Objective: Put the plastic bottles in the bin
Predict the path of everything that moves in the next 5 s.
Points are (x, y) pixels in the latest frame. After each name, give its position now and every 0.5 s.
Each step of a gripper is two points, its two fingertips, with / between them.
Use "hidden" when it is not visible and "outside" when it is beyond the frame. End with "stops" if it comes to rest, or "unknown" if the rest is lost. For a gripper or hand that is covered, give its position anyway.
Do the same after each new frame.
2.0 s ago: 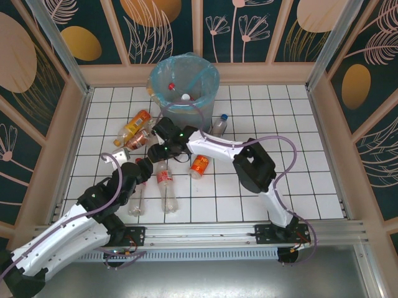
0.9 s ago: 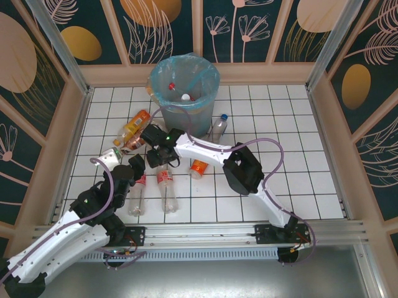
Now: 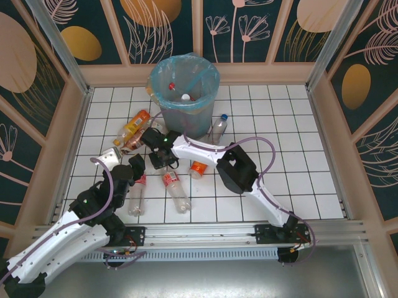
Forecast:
clear bottle with red label: (174, 186) (168, 174) (170, 142) (183, 95) (188, 70) (179, 74) (173, 77) (172, 87) (173, 93) (173, 100) (173, 107)
robot's left gripper: (120, 162)/(136, 155) (117, 141)/(135, 135) (118, 101)/(139, 98) (132, 67)/(154, 66) (148, 75)/(169, 76) (150, 85)/(170, 85) (149, 87)/(169, 87) (145, 91)/(165, 91) (145, 92)/(166, 92) (141, 92)/(161, 91) (139, 94)/(159, 93)
robot's right gripper: (159, 164)/(165, 161) (145, 151)/(151, 148) (138, 112)/(145, 107) (190, 37)/(199, 35) (184, 38)/(190, 36) (175, 45)/(180, 41) (166, 35)/(172, 31) (168, 63)/(173, 59) (166, 62)/(171, 59) (159, 71)/(168, 64) (162, 63)/(165, 60)

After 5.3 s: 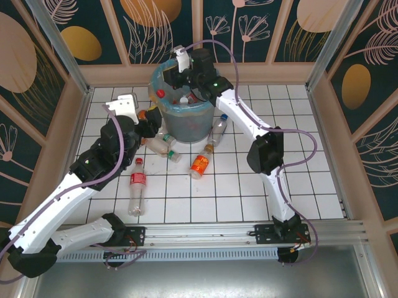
clear bottle with red label: (137, 188) (137, 188) (137, 188) (139, 187) (141, 186) (142, 186) (141, 188) (139, 185) (132, 167) (118, 102) (159, 63)
robot's left gripper: (134, 108)/(153, 106) (135, 146)/(150, 142) (141, 159)/(154, 155) (137, 156)/(150, 152) (128, 165)/(141, 159) (127, 172)/(138, 167) (132, 167)/(136, 165) (132, 167)/(138, 165) (120, 140)/(125, 138) (85, 51)/(90, 49) (153, 24)/(158, 25)
robot's right gripper: (162, 73)/(165, 72) (169, 53)/(174, 49) (189, 78)/(195, 74) (190, 80)/(197, 76) (188, 91)/(194, 87) (188, 100)/(194, 97) (187, 99)/(194, 96) (186, 100)/(193, 97) (187, 101)/(193, 97) (207, 88)/(215, 84) (210, 89)/(217, 86)

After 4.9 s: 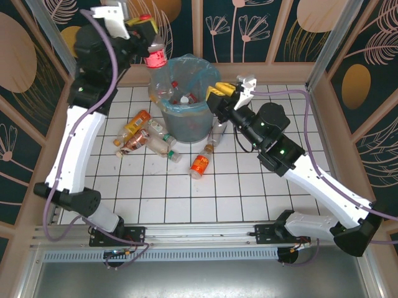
clear bottle with red label: (157, 63) (164, 63) (173, 63) (174, 72) (179, 84) (181, 83) (181, 84) (180, 89) stops
robot's left gripper: (143, 19)/(148, 19) (159, 32)/(164, 33) (165, 23)/(170, 24) (168, 37)/(173, 37) (164, 46)/(175, 48) (165, 27)/(178, 27) (175, 64)/(186, 63) (176, 73)/(184, 73) (174, 69)/(188, 70) (153, 60)/(170, 62) (136, 122)/(154, 123)
robot's right gripper: (209, 88)/(217, 85) (210, 90)/(218, 88) (208, 93)/(215, 90) (208, 94)/(215, 91) (207, 94)/(215, 91) (204, 96)/(212, 93) (200, 100)/(208, 97) (200, 101)/(208, 98) (197, 103)/(206, 100) (201, 111)/(213, 108) (203, 146)/(216, 147)

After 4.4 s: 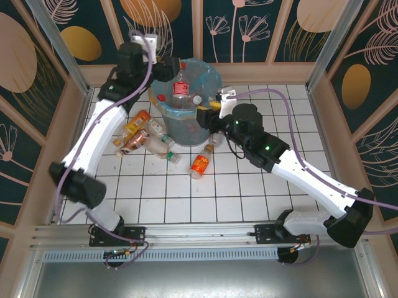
bottle with orange label: (201, 162) (201, 162) (201, 162) (205, 161) (209, 160) (212, 96) (208, 63) (201, 70) (198, 88) (198, 93) (198, 94)
robot's left gripper: (160, 58)/(177, 60) (136, 112)/(155, 113) (133, 133)/(151, 134) (130, 131)/(148, 131) (130, 130)/(149, 130) (132, 104)/(152, 105) (144, 81)/(163, 83) (142, 89)/(161, 92) (142, 89)/(161, 92) (142, 89)/(161, 92) (141, 98)/(159, 99)
robot's right gripper: (199, 108)/(210, 104) (204, 141)/(217, 141) (197, 155)/(212, 158) (197, 162)/(210, 166) (203, 159)/(214, 161) (204, 91)/(217, 87) (201, 70)/(214, 67) (195, 70)/(211, 65) (195, 67)/(212, 62) (201, 68)/(217, 66) (228, 107)/(243, 110)

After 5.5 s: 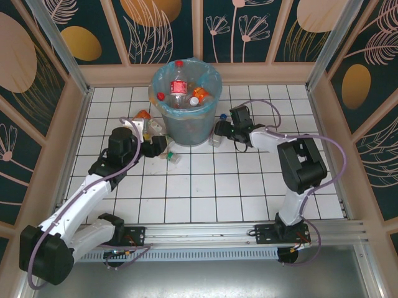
clear bottle with blue cap: (218, 130) (221, 129) (220, 130) (224, 108) (228, 86) (218, 72) (198, 77) (194, 83) (195, 91) stops
robot's left gripper: (149, 136)/(164, 137) (148, 135)/(164, 136) (157, 138)/(171, 139) (158, 138)/(172, 139) (152, 121)/(167, 123) (133, 94)/(152, 97) (137, 103)/(156, 105) (136, 103)/(155, 106) (135, 104)/(155, 107) (135, 104)/(155, 107) (128, 114)/(147, 112)
robot's right gripper: (219, 129)/(232, 133) (220, 126)/(232, 130) (216, 128)/(228, 132) (216, 132)/(226, 135) (229, 112)/(238, 114) (202, 66)/(215, 64) (190, 76)/(206, 72) (187, 66)/(201, 63) (188, 84)/(196, 81) (184, 79)/(195, 76) (188, 85)/(202, 81)

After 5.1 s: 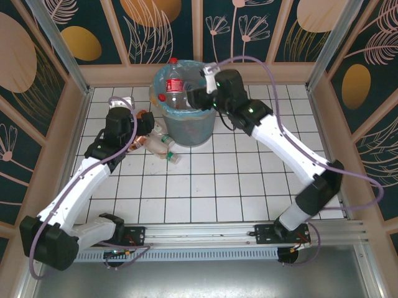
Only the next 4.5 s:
robot's left gripper: (128, 116)/(147, 114) (133, 119)/(150, 115) (132, 122)/(150, 118) (132, 124)/(148, 119) (159, 138)/(172, 150) (171, 149)/(172, 168) (175, 152)/(173, 169) (176, 154)/(173, 169) stops
robot's right gripper: (191, 92)/(205, 87) (190, 82)/(194, 80) (189, 76)/(194, 75) (186, 75)/(199, 72) (216, 91)/(231, 88) (231, 88)/(246, 85) (230, 91)/(245, 89) (229, 95)/(244, 92) stops

